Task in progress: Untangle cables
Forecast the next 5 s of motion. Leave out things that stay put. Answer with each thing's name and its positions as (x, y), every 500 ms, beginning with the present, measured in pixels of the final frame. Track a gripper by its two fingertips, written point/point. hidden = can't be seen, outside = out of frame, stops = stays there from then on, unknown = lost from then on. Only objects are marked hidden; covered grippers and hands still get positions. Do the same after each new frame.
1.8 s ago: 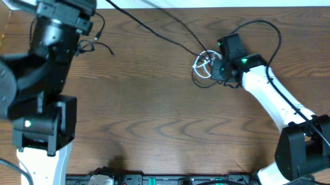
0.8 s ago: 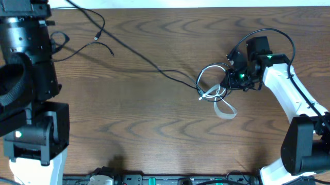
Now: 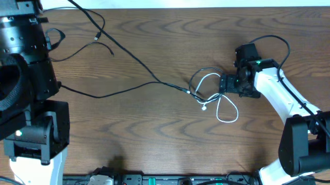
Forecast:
white cable: (218, 99) (178, 103) (178, 104) (178, 104) (178, 104) (176, 104) (175, 102) (199, 99) (194, 92) (232, 84) (209, 99)
long black cable: (145, 75) (122, 85) (123, 85) (123, 85) (124, 84) (138, 80) (157, 72) (207, 64) (215, 58) (230, 63) (220, 64)
robot's left gripper: outside outside outside outside outside outside (57, 24)/(68, 9) (86, 54)/(106, 37) (149, 65)/(168, 60) (172, 79)/(188, 76) (189, 86)/(206, 85)
robot's right gripper: (221, 90)/(245, 93) (213, 78)/(235, 81) (148, 89)/(157, 72) (126, 89)/(128, 63) (111, 70)/(114, 54) (126, 57)/(126, 57) (168, 30)/(168, 30) outside outside outside outside

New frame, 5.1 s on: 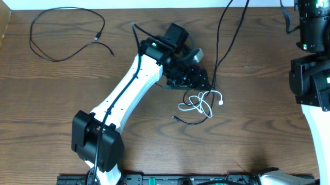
white cable: (201, 103) (211, 94) (214, 91) (214, 93) (212, 92) (211, 91) (205, 90) (155, 66) (136, 64) (110, 66) (107, 73)
long black cable: (217, 64) (228, 68) (232, 69) (233, 69) (234, 67) (234, 67) (233, 64) (231, 52) (234, 53) (230, 53) (232, 69)
robot's left gripper: (192, 88)/(209, 89) (168, 87)/(186, 86) (187, 89)/(205, 90) (203, 93)/(223, 97) (219, 92)/(238, 106) (218, 98)/(226, 105) (219, 90)/(219, 90) (151, 38)/(152, 38) (105, 44)/(106, 44) (58, 52)/(59, 51) (83, 39)/(84, 38)

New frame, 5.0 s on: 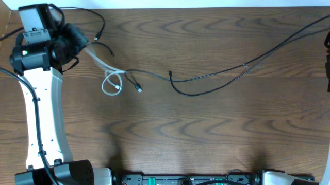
white cable: (107, 73) (146, 80) (135, 84) (115, 84) (119, 83) (122, 82) (118, 77) (109, 71) (100, 64) (155, 88) (171, 95)
long black cable: (232, 69) (233, 58) (250, 57) (254, 60) (257, 70) (259, 81) (264, 82) (270, 78) (276, 73) (278, 63) (273, 67)
robot's left gripper: (83, 39)/(84, 38) (121, 52)/(121, 52) (102, 71)/(103, 71) (26, 94)/(27, 93) (64, 69)/(65, 68) (112, 57)/(112, 57) (46, 74)/(46, 73) (39, 61)/(39, 60) (81, 44)/(81, 43) (160, 66)/(161, 66) (184, 79)/(188, 78)

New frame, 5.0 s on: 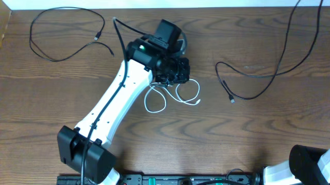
white cable: (171, 95) (171, 95) (171, 95) (171, 95) (171, 95) (171, 95) (171, 95) (171, 94) (170, 94) (166, 91) (158, 89)
long black cable: (273, 67) (256, 72) (243, 76) (233, 79) (225, 81) (225, 80) (225, 80) (218, 76) (206, 68) (184, 57) (143, 52)
robot's left gripper: (184, 79)/(188, 78) (176, 60)/(192, 59) (155, 34)/(171, 22) (157, 37)/(163, 14) (166, 35)/(169, 17) (166, 32)/(168, 18) (166, 30)/(167, 20) (166, 25)/(166, 23) outside outside outside
robot's right gripper: outside outside (221, 19)/(221, 19) (188, 31)/(188, 31) (170, 31)/(170, 31) (174, 23)/(174, 23) (174, 24)/(174, 24) (173, 25)/(173, 25) (202, 25)/(223, 8) (222, 28)/(244, 18) (205, 51)/(221, 38)

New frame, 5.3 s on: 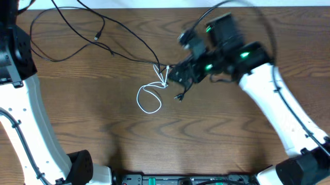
white cable: (154, 89) (152, 92) (150, 93) (160, 95) (166, 97) (167, 97) (167, 97) (168, 96) (168, 96) (168, 96) (172, 85)
long black cable: (125, 50) (119, 56) (118, 58) (117, 64) (115, 69) stops
robot's left gripper: outside outside outside outside outside outside outside (0, 4)/(1, 3) stops
robot's right gripper: (168, 76)/(184, 65) (148, 102)/(163, 92) (155, 98)/(155, 98) (188, 75)/(188, 75) (211, 63)/(220, 62) (169, 103)/(184, 88) (170, 98)/(172, 96) (181, 67)/(181, 67) (169, 76)/(180, 66) (160, 91)/(170, 82) (169, 79)/(169, 79)

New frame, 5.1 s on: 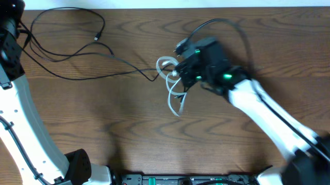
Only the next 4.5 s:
white cable: (173, 83) (251, 66) (258, 74) (250, 77) stops
long black cable: (113, 69) (116, 72) (102, 79) (95, 82) stops
robot's left gripper: (1, 6)/(1, 4) (5, 11)/(5, 10) outside outside outside outside (58, 52)/(70, 38) (90, 80)/(100, 71) (98, 77)/(99, 76) (92, 83)/(96, 78)
robot's right gripper: (178, 67)/(178, 67) (272, 43)/(272, 43) (270, 60)/(270, 60) (260, 63)/(275, 67) (255, 65)/(279, 72) (254, 65)/(279, 72) (233, 65)/(253, 72) (216, 69)/(236, 72) stops

